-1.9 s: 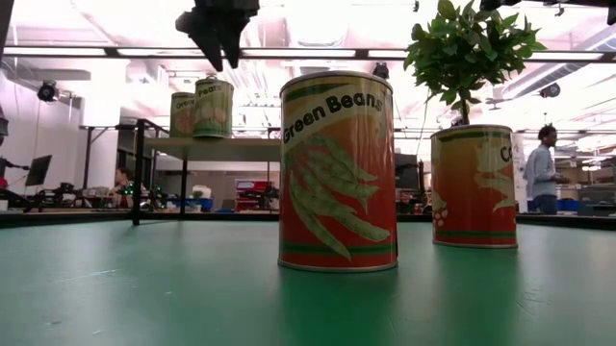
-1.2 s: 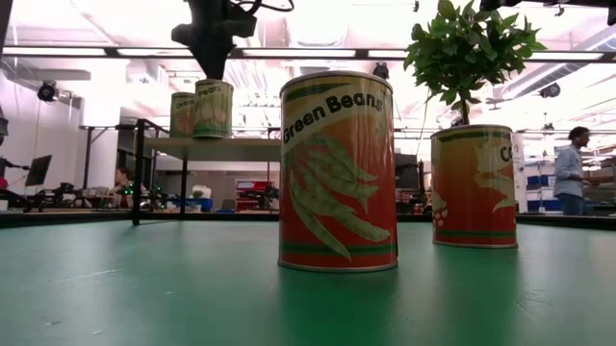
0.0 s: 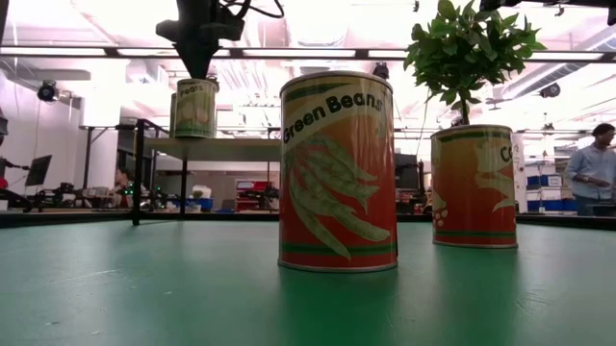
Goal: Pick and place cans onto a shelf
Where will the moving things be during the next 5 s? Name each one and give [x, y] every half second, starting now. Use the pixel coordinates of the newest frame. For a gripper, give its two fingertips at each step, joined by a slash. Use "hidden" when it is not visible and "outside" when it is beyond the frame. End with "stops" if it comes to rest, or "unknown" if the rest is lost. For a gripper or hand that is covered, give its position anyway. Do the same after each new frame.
robot's left gripper: [198, 87]/[198, 87] [198, 87]/[198, 87] [197, 88]/[198, 88] [208, 72]/[212, 72] [231, 96]/[231, 96] [217, 102]/[217, 102] [214, 87]/[215, 87] [275, 1]/[275, 1] [254, 85]/[254, 86] [231, 103]/[231, 103] [200, 98]/[200, 98]
robot's right gripper: outside outside outside outside outside outside outside outside outside stops

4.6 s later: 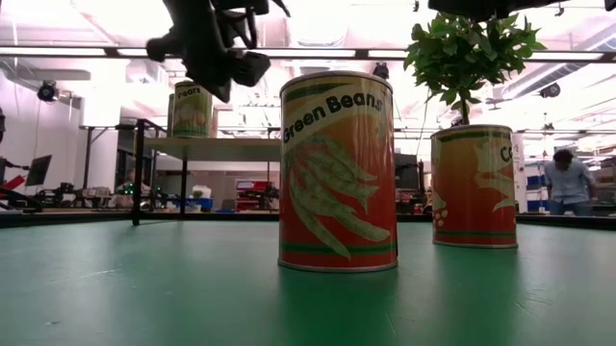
pears can: [192, 110] [192, 110] [189, 110] [184, 110] [179, 110] stops
robot's left gripper: [226, 99]/[226, 99] [199, 99]/[199, 99] [211, 84]/[211, 84] [200, 92]/[200, 92] [190, 91]/[190, 91] [187, 94]/[187, 94] [188, 94]/[188, 94] [210, 62]/[210, 62] [206, 94]/[206, 94] stops
robot's right gripper: [427, 1]/[427, 2] [427, 1]/[427, 2] [427, 3]/[427, 3] [427, 6]/[427, 6] [427, 6]/[427, 6] [427, 6]/[427, 6] [428, 8]/[427, 9] [428, 8]/[427, 9] [428, 11]/[428, 11] stops

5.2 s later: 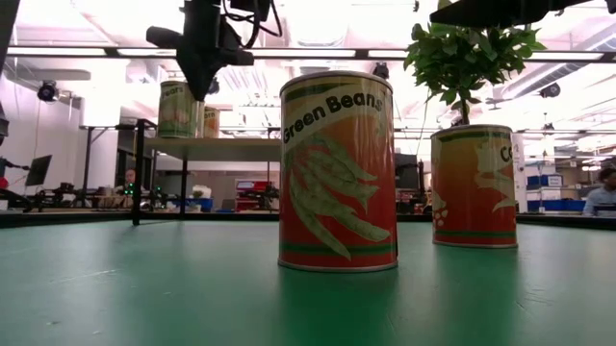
robot's left gripper: [198, 99]/[198, 99] [197, 97]/[197, 97] [193, 101]/[193, 101] [192, 100]/[192, 100] [216, 52]/[216, 52] [242, 78]/[242, 78] [230, 110]/[230, 110] [219, 111]/[219, 111] [220, 106]/[220, 106] [278, 14]/[278, 14] outside
robot's right gripper: [429, 15]/[429, 15] [429, 15]/[428, 15] [429, 15]/[429, 15] [429, 15]/[429, 15] [429, 15]/[429, 16] [428, 13]/[428, 13] [428, 15]/[428, 15] [428, 15]/[428, 16] [428, 16]/[428, 16] [426, 4]/[426, 4] outside

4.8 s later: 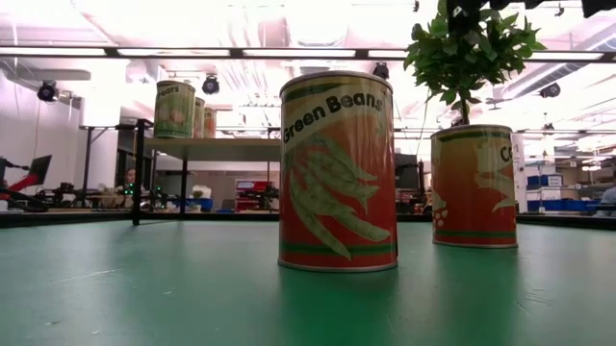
corn can: [474, 186] [474, 186] [474, 186] [474, 186] [441, 186] [417, 185] [404, 186] [399, 140] [399, 142] [398, 186] [394, 205]
robot's right gripper: outside [466, 48]/[466, 50] [537, 84]/[533, 89] [550, 154]/[524, 164] [484, 154]/[466, 163] [436, 204]/[431, 200] [413, 184]/[419, 183] [406, 128]/[412, 138] [413, 128]/[417, 136] [416, 144]/[417, 154] [405, 143]/[405, 167]

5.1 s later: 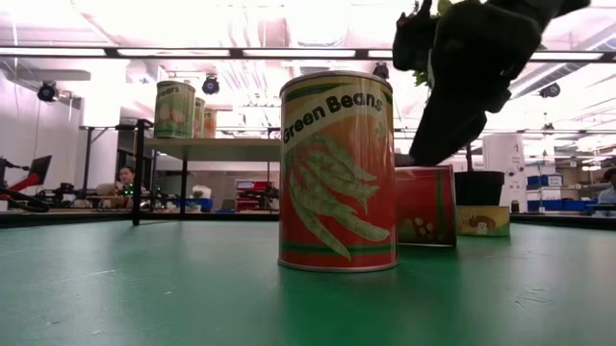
corn can: [394, 206] [377, 207] [364, 207] [358, 36] hidden hidden hidden hidden [324, 2] [300, 3] [294, 2]
robot's right gripper: [414, 146]/[412, 170] [408, 173]/[406, 203] [398, 216]/[391, 226] [362, 64]/[373, 69] outside outside outside outside outside outside outside

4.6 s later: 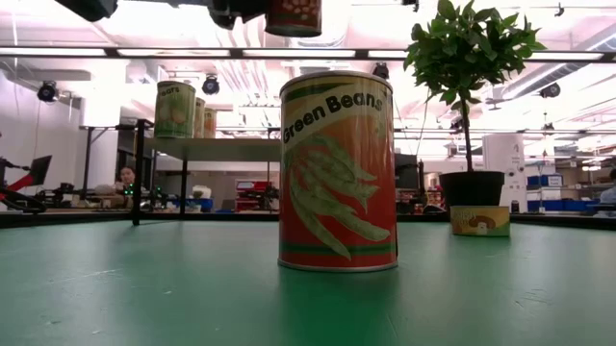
corn can: [294, 4] [294, 1] [294, 1] [297, 2] [291, 6] [269, 31] [253, 76] [248, 100] [246, 111] stops
robot's right gripper: outside outside outside outside outside [246, 2]/[266, 19] [238, 63]/[258, 75] [235, 84]/[256, 94] [234, 100]/[260, 111] [247, 84]/[272, 96] [264, 52]/[273, 58]

